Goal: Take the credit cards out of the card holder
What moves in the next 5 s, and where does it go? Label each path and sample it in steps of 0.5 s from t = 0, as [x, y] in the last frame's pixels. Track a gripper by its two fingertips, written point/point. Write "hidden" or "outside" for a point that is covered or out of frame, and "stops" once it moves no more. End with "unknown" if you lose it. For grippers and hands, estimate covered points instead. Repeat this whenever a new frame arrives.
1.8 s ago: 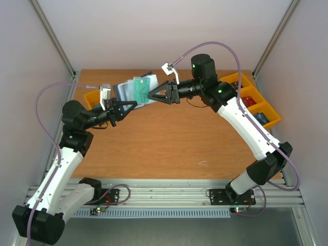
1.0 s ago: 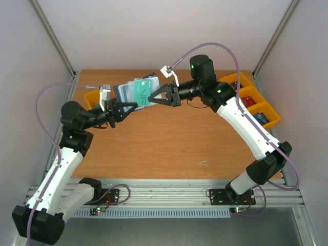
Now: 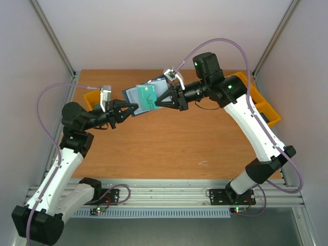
dark blue card holder: [147, 96] [145, 95] [150, 100] [162, 117] [163, 127] [160, 130] stops
green VIP card: [148, 97] [162, 93] [177, 89] [179, 93] [178, 94] [179, 93] [178, 90] [168, 94] [157, 101] [147, 107] hidden
robot's left gripper: [137, 103]/[137, 104] [137, 104]/[137, 105] [140, 106]/[141, 106] [155, 121]/[155, 121] [155, 129]/[156, 129] [146, 130]/[154, 130] [137, 110]/[148, 121] [139, 98]/[144, 112] [147, 106]/[147, 106] [145, 108]/[145, 108] [126, 97]/[126, 97]
robot's right gripper: [156, 104]/[156, 104] [169, 99]/[169, 99] [183, 95]/[183, 95] [185, 99]/[185, 99] [184, 100]/[184, 100] [184, 99]/[184, 99] [184, 94]/[184, 94] [170, 103]/[170, 103] [157, 110]/[157, 110] [155, 109]/[157, 106] [173, 96]/[187, 85]

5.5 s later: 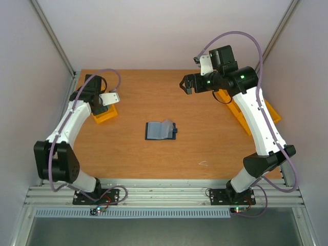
dark blue card holder: [160, 130] [160, 130] [160, 130] [160, 130] [160, 130] [160, 130] [160, 130] [160, 131] [160, 131] [162, 131] [164, 120]
robot's left gripper: [101, 104]/[101, 104] [100, 100]/[100, 100] [99, 102]/[99, 102] [100, 101]/[100, 101] [102, 102]/[105, 109] [100, 90]/[106, 101] [114, 95]/[126, 99] [126, 126]/[138, 124] [129, 127]/[142, 124] [131, 125]/[144, 123] [141, 124]/[151, 122]
robot's right gripper: [181, 89]/[197, 78] [185, 86]/[202, 75] [185, 83]/[201, 73] [184, 81]/[200, 71] [184, 81]/[200, 70] [183, 82]/[199, 71] [167, 108]/[181, 99] [161, 130]/[174, 124] [165, 132]/[170, 130] [166, 129]/[166, 129] [167, 115]/[167, 115]

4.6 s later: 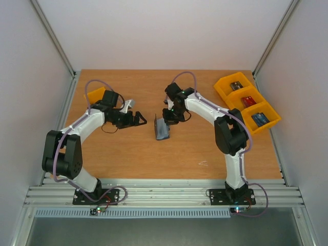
dark blue card holder: [162, 128] [165, 117] [165, 109] [162, 106] [160, 106] [159, 106] [156, 106] [152, 106] [153, 105] stops
robot's left gripper: [134, 124]/[147, 122] [143, 119]/[152, 118] [147, 109]/[154, 108] [153, 103]/[161, 102] [154, 104]/[159, 104] [157, 105]/[157, 105] [149, 105]/[150, 105] [148, 106]/[149, 106] [149, 106]/[149, 106] stops
robot's right gripper: [165, 125]/[165, 125] [167, 109]/[167, 109] [168, 102]/[168, 102] [164, 99]/[164, 99] [160, 99]/[160, 99] [165, 98]/[165, 97] [157, 114]/[162, 104] [139, 114]/[143, 106] [148, 108]/[151, 104] [160, 102]/[164, 99] [157, 106]/[160, 102]

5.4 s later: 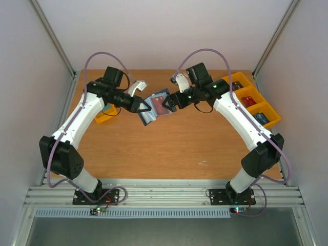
dark blue card holder: [156, 107] [157, 111] [160, 107] [167, 99] [164, 99] [161, 101] [160, 103] [160, 104] stops
robot's left gripper: [151, 109]/[151, 109] [150, 113]/[151, 114] [144, 106]/[150, 112] [137, 101]/[146, 109] [151, 99]/[160, 101] [158, 103]/[158, 103] [156, 105]/[156, 105] [156, 106]/[156, 106] stops
robot's right gripper: [164, 109]/[174, 95] [163, 113]/[165, 105] [165, 109]/[165, 108] [173, 101]/[174, 100] [170, 99]/[170, 98] [167, 102]/[169, 97] [172, 101]/[174, 95] [175, 102]/[178, 96] [177, 102]/[181, 96] [174, 104]/[179, 97] [173, 108]/[176, 99]

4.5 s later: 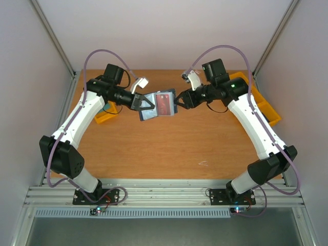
dark blue card holder: [158, 105] [157, 105] [157, 105] [157, 105] [157, 105] [161, 104] [163, 99] [158, 97] [158, 98] [155, 101] [155, 102]
blue credit card: hidden hidden hidden hidden hidden hidden hidden [154, 97] [153, 99] [149, 101] [149, 102]
robot's left gripper: [154, 107]/[154, 107] [154, 107]/[154, 107] [154, 107]/[154, 107] [154, 107]/[154, 107] [154, 108]/[155, 108] [152, 105]/[155, 108] [156, 107]/[158, 113] [153, 103]/[161, 108] [154, 103]/[154, 103] [146, 105]/[147, 105] [150, 107]/[150, 107]
robot's right gripper: [175, 104]/[179, 96] [173, 108]/[177, 99] [173, 104]/[178, 97] [168, 107]/[173, 98] [158, 112]/[162, 104] [163, 107]/[163, 107] [168, 100]/[168, 100] [160, 100]/[161, 100] [161, 101]/[161, 101] [170, 95]/[175, 91] [148, 101]/[150, 99]

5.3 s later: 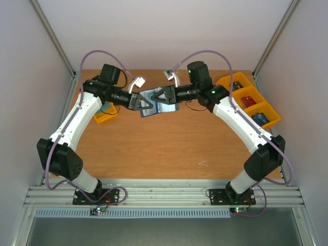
dark blue card holder: [159, 101] [159, 100] [158, 100] [158, 102] [159, 104] [156, 113] [158, 122] [158, 127] stops
blue credit card: [152, 102] [152, 101] [151, 101] [153, 102] [162, 102] [186, 96] [185, 92] [184, 89] [177, 82] [169, 73] [167, 73]
robot's left gripper: [152, 106]/[152, 106] [152, 106]/[152, 106] [152, 107]/[152, 107] [152, 106]/[152, 107] [152, 106]/[152, 107] [150, 114]/[150, 114] [154, 123]/[155, 123] [149, 130]/[157, 124] [146, 95]/[153, 97] [159, 77]/[159, 81] [162, 79]/[162, 79]
robot's right gripper: [152, 100]/[154, 97] [159, 100]/[161, 97] [154, 100]/[154, 99] [158, 99]/[158, 99] [166, 97]/[166, 97] [190, 91]/[190, 91] [189, 87]/[189, 87] [187, 85]/[187, 85] [187, 76]/[187, 76] [176, 71]/[176, 71] [174, 71]/[174, 70]

